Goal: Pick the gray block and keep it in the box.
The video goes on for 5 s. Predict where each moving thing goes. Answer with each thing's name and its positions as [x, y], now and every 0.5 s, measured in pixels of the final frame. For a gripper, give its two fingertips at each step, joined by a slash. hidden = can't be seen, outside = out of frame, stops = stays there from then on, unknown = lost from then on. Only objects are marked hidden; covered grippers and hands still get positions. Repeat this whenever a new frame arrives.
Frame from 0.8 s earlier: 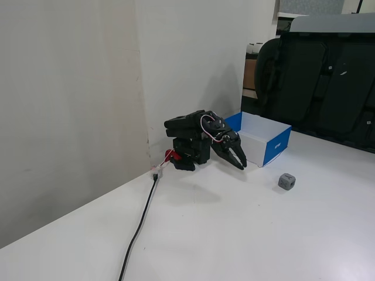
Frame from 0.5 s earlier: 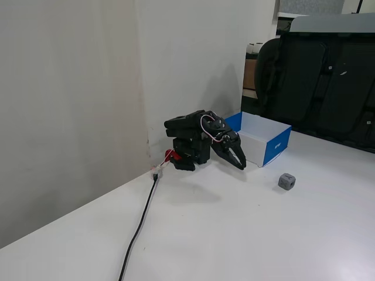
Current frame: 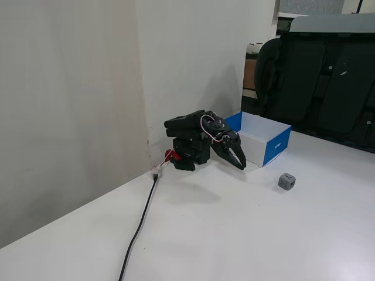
gray block: [287, 181] [287, 181] [287, 181] [287, 181] [287, 181] [284, 180] [284, 146] [273, 128] [253, 133] [241, 136] [241, 136]
black robot gripper: [243, 170]/[246, 167] [249, 162]/[252, 159] [254, 154]/[259, 150] [263, 161]/[274, 159] [274, 172]/[294, 174] [277, 177]/[295, 182] [278, 150]/[293, 150] [273, 127]/[286, 123] [262, 121]/[272, 116] [264, 115]/[269, 110] [265, 124]/[267, 120]

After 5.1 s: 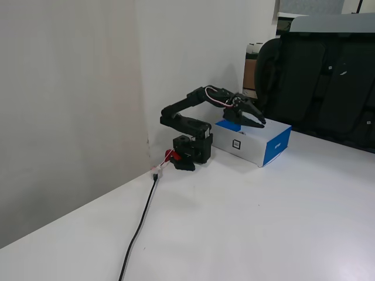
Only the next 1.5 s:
black robot gripper: [264, 127]/[266, 123] [252, 157]/[254, 154] [249, 164]/[253, 160] [248, 167]/[252, 163]

